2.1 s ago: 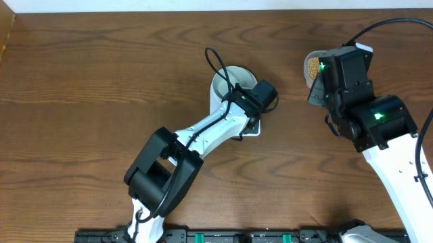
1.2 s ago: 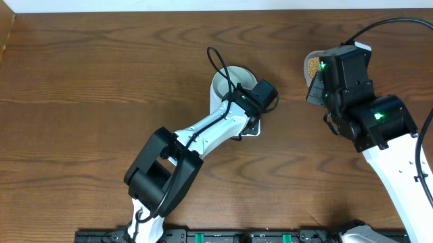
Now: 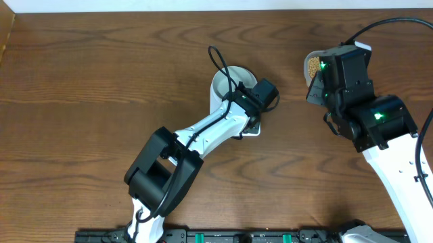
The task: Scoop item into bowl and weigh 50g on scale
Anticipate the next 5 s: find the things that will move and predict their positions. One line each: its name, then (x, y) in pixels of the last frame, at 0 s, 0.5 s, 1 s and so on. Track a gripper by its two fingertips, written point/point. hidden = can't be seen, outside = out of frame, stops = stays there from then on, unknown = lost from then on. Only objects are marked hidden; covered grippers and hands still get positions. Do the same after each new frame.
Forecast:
robot's left gripper: (238, 122)/(240, 123) (238, 123)/(239, 123) (238, 123)/(239, 123) (239, 123)/(240, 123) (239, 123)/(240, 123) (239, 123)/(240, 123) (239, 123)/(240, 123) (238, 123)/(239, 123) (235, 121)/(236, 121) (232, 124)/(233, 125) (227, 120)/(228, 120)

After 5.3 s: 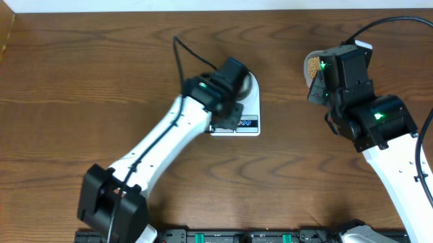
red measuring scoop: hidden hidden hidden hidden hidden hidden hidden (327, 72) hidden hidden (348, 70)
robot's left gripper: (225, 117)/(226, 118) (202, 108)/(228, 116) (202, 108)/(228, 117) (202, 107)/(227, 118) (200, 104)/(223, 119) (189, 109)/(213, 130) (187, 111)/(210, 131) (195, 111)/(216, 135) stops
robot's right gripper: (330, 79)/(330, 79) (332, 80)/(332, 80) (332, 80)/(332, 80) (330, 81)/(330, 81) (324, 84)/(324, 84) (322, 83)/(322, 83) (322, 81)/(322, 81) (320, 81)/(320, 81) (326, 81)/(326, 81) (352, 71)/(352, 71) (349, 54)/(349, 54)

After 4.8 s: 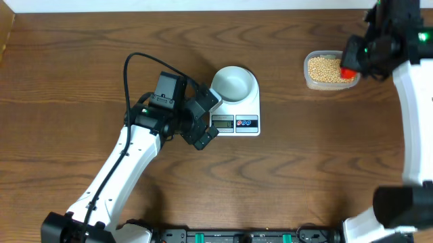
red measuring scoop: (349, 70) (347, 70) (345, 70) (344, 71) (341, 72) (338, 71) (338, 70) (341, 68) (344, 63) (336, 59) (316, 58)
robot's right gripper: (350, 58)/(350, 58) (354, 62)/(354, 62) (350, 59)/(350, 59) (339, 63)/(339, 63) (340, 63)/(340, 63) (343, 66)/(343, 66) (346, 71)/(346, 71) (352, 68)/(352, 68) (358, 64)/(358, 64) (356, 60)/(356, 60) (348, 57)/(348, 57)

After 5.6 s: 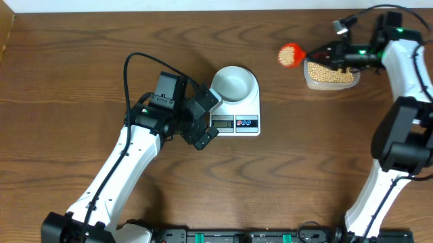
red measuring scoop: (293, 55) (265, 60) (247, 66) (240, 69) (237, 70) (238, 72) (236, 76) (233, 72) (231, 68) (238, 61) hidden
robot's right gripper: (306, 56)/(306, 56) (274, 59)/(274, 59) (257, 66)/(257, 66) (253, 65)/(253, 65) (245, 70)/(245, 70) (244, 73)/(244, 73) (242, 77)/(242, 77) (240, 73)/(240, 73) (236, 76)/(236, 76) (241, 71)/(241, 71) (302, 51)/(302, 51)

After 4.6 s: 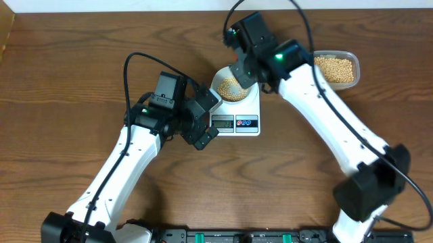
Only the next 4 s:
robot's right gripper: (247, 65)/(247, 65) (317, 53)/(317, 53) (357, 51)/(357, 51) (344, 63)/(344, 63) (338, 67)/(338, 67) (334, 67)/(334, 67) (331, 69)/(331, 69) stops

